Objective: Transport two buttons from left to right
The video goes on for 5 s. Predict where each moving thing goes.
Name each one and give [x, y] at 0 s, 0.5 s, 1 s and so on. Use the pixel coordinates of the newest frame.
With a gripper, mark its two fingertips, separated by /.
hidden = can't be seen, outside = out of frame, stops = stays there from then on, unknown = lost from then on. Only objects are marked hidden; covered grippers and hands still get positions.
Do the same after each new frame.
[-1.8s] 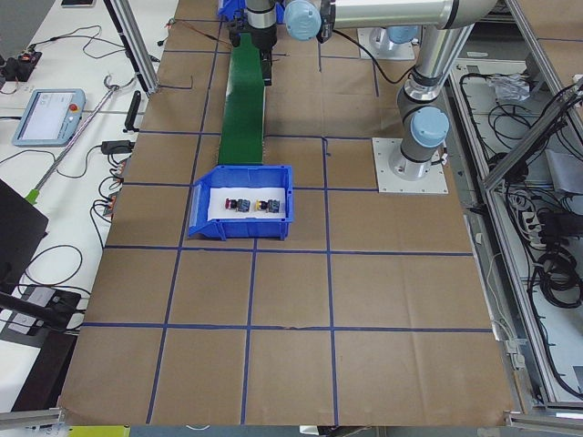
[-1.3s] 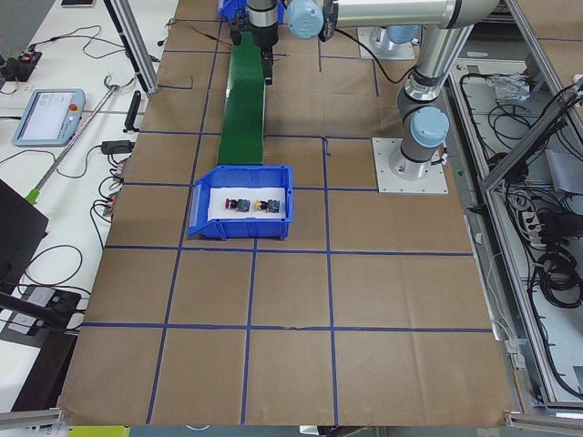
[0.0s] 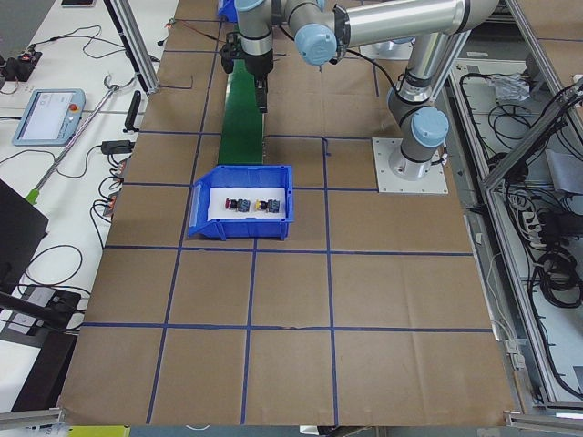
yellow-capped push button: [267, 206] [267, 206] [267, 206] [267, 206] [267, 206] [267, 206] [267, 206] [266, 202] [263, 189] [260, 177] [255, 160]
robot's left gripper: [264, 125]/[264, 103] [276, 172]/[274, 147] [277, 188]/[275, 163] [275, 198]/[275, 174] [272, 209]/[273, 186] [267, 214]/[270, 192] [265, 218]/[268, 197] [264, 212]/[264, 202] [260, 204]/[260, 194] [258, 184]/[258, 173] [250, 167]/[251, 156]

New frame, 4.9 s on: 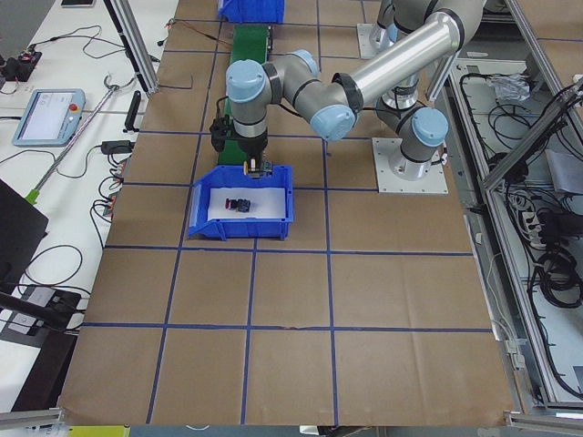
yellow-capped push button: [258, 168] [248, 136] [240, 107] [240, 115] [241, 122] [242, 130] [243, 126] [243, 122] [243, 118] [243, 116] hidden
robot's left gripper: [254, 174]/[254, 163] [242, 138]/[242, 128] [239, 115]/[240, 106] [240, 125]/[240, 117] [242, 135]/[242, 127] [241, 137]/[241, 126] [237, 126]/[237, 108] [249, 101]/[249, 82] [248, 106]/[248, 86] [245, 139]/[246, 116] [241, 167]/[244, 143]

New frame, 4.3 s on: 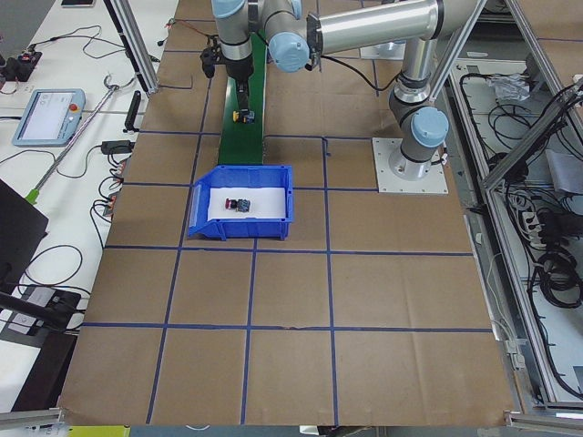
yellow-capped push button: [243, 116] hidden hidden hidden [245, 99] [245, 95] [246, 92] [246, 88] [246, 86] hidden hidden
red-capped push button: [238, 205] [238, 205] [238, 205] [238, 205] [238, 205] [237, 205] [237, 206] [235, 201] [231, 194] [227, 165] [229, 147]
robot's left gripper: [245, 127]/[245, 105] [244, 159]/[246, 135] [234, 180]/[237, 156] [228, 197]/[232, 173] [234, 210]/[236, 188] [237, 217]/[239, 194] [235, 215]/[237, 197] [232, 210]/[233, 200] [227, 192]/[228, 181] [225, 172]/[226, 161] [222, 148]/[224, 138]

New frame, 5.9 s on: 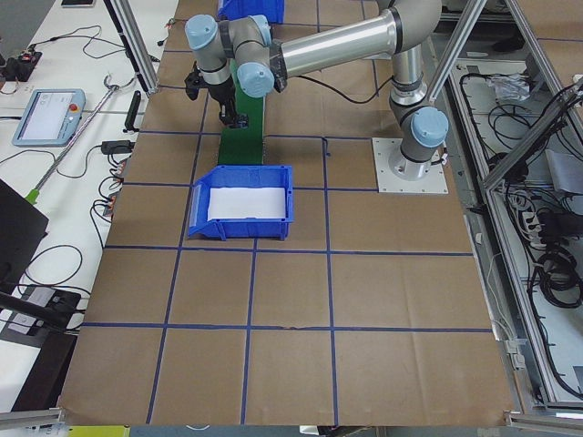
yellow-capped push button: hidden hidden hidden hidden hidden [248, 59] [249, 55] [249, 52] [249, 49] [250, 47] hidden
red-capped push button: [236, 121] [237, 128] [239, 135] [240, 140] [240, 137] [240, 133] [240, 129] [241, 125] [241, 121] [242, 117] [242, 113]
robot's left gripper: [234, 127]/[235, 119] [236, 141]/[237, 132] [238, 146]/[238, 138] [235, 146]/[236, 133] [231, 131]/[233, 112] [247, 97]/[247, 77] [255, 85]/[255, 67] stops
robot's right gripper: outside outside outside outside outside outside [271, 1]/outside [262, 16]/[263, 4] [252, 29]/[254, 18] [245, 40]/[247, 29] [247, 49]/[249, 38]

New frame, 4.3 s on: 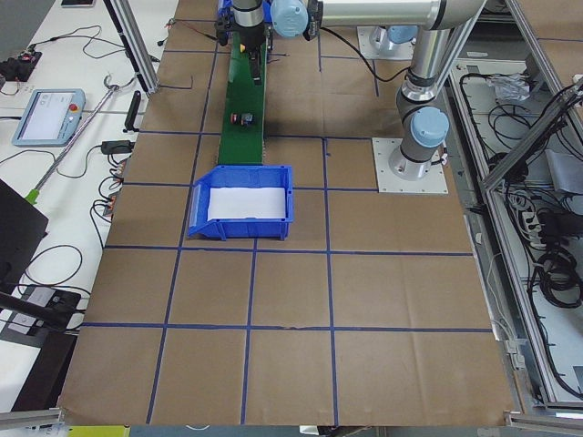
red-capped push button: [241, 118] [242, 114] [242, 111] [242, 108] [243, 104] [243, 99] [244, 96] [244, 92] [244, 88] [244, 84] [245, 81]
robot's right gripper: [246, 36]/[249, 25] [246, 47]/[248, 35] [249, 51]/[250, 42] [248, 42]/[249, 36] outside outside outside outside [267, 3]/outside [268, 5]/[267, 1] [263, 3]/outside

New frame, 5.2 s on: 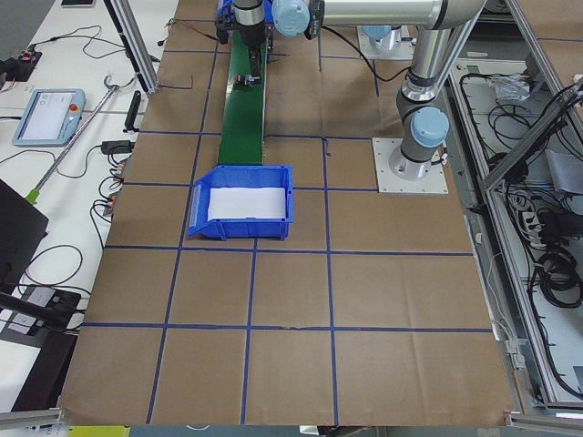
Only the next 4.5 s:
red-capped push button: [245, 80] [245, 76] [246, 72] [246, 68] [247, 65] [247, 62] [248, 58] [248, 55] [248, 51] [249, 48]
robot's right gripper: outside outside outside [242, 11]/[245, 0] [240, 27]/[243, 15] [240, 27]/[243, 15] [239, 24]/[243, 12] [239, 26]/[244, 14] [243, 38]/[247, 26] [244, 48]/[248, 36]

